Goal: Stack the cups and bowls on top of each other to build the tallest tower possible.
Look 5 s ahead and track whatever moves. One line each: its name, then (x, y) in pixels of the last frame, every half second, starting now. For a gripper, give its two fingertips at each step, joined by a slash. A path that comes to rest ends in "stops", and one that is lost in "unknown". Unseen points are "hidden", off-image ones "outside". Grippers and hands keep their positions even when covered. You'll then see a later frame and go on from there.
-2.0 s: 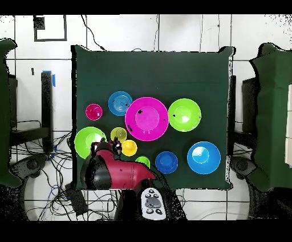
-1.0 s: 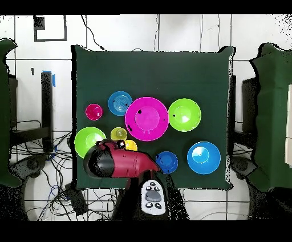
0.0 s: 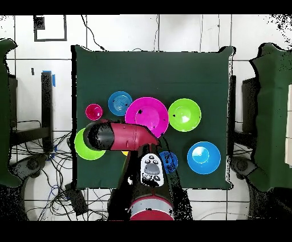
gripper: (108, 124)/(118, 124) (107, 115)/(116, 115) (107, 110)/(116, 109) (107, 109)/(115, 109) (106, 106)/(115, 106) (107, 106)/(116, 106) (108, 107)/(116, 106) (109, 104)/(117, 104) (111, 101)/(119, 101) (111, 101)/(119, 100) (113, 100)/(117, 100)

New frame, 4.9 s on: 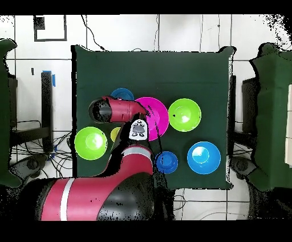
translucent blue bowl: (122, 100) (125, 98) (126, 97) (122, 95) (118, 88) (118, 85) (128, 93) (136, 101) (143, 109) (147, 114) (157, 122)
gripper: (111, 101)/(119, 100) (115, 99)/(115, 99) (115, 96)/(115, 96) (110, 93)/(110, 93) (106, 86)/(106, 86) (105, 84)/(105, 84) (115, 90)/(115, 90) (126, 99)/(126, 99) (132, 107)/(132, 107) (137, 110)/(137, 110) (146, 117)/(146, 117)

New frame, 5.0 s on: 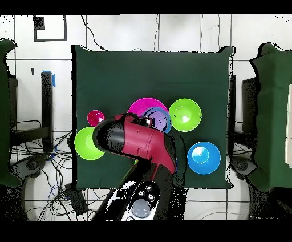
translucent blue bowl: (157, 122) (172, 131) (178, 141) (177, 147) (172, 149) (168, 149) (166, 147) (166, 148) (166, 150) (166, 151) (165, 153)
gripper: (145, 116)/(145, 116) (160, 123)/(160, 123) (168, 132)/(168, 132) (166, 138)/(166, 138) (162, 141)/(162, 141) (158, 139)/(158, 139) (155, 137)/(155, 137) (156, 139)/(156, 139) (156, 141)/(156, 141) (156, 143)/(156, 143) (155, 145)/(155, 145)

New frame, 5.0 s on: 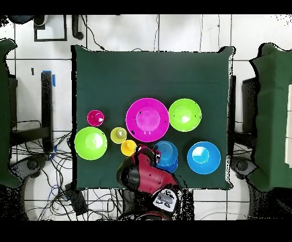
translucent blue bowl: (165, 153) (165, 155) (166, 156) (171, 158) (175, 160) (172, 161) (166, 164) (163, 167) (163, 168) (165, 170) (165, 172)
gripper: (155, 145)/(155, 145) (155, 146)/(155, 146) (156, 147)/(156, 147) (161, 147)/(161, 147) (166, 149)/(166, 149) (164, 151)/(164, 151) (157, 153)/(157, 153) (152, 157)/(152, 157) (152, 160)/(152, 160) (154, 161)/(154, 161) (154, 165)/(154, 165)

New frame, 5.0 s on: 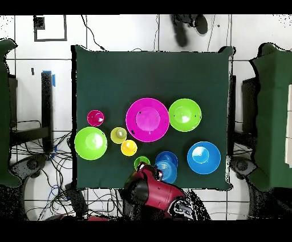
translucent blue bowl: (165, 172) (166, 172) (169, 167) (171, 159) (170, 156) (170, 156) (169, 156) (167, 155) stops
gripper: (154, 165)/(154, 165) (155, 164)/(155, 164) (158, 159)/(158, 159) (161, 151)/(161, 151) (160, 147)/(160, 147) (160, 148)/(160, 148) (159, 148)/(159, 148) (158, 147)/(158, 147) stops

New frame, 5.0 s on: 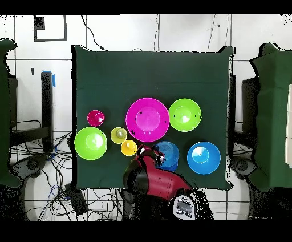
translucent blue bowl: (166, 154) (166, 155) (163, 158) (165, 162) (167, 164) stops
gripper: (156, 145)/(156, 145) (156, 147)/(156, 147) (153, 150)/(153, 150) (154, 155)/(154, 155) (157, 156)/(157, 156) (157, 156)/(157, 156) (157, 156)/(157, 156) (156, 156)/(156, 156) (157, 157)/(157, 157) (153, 156)/(161, 159) (153, 156)/(162, 159)

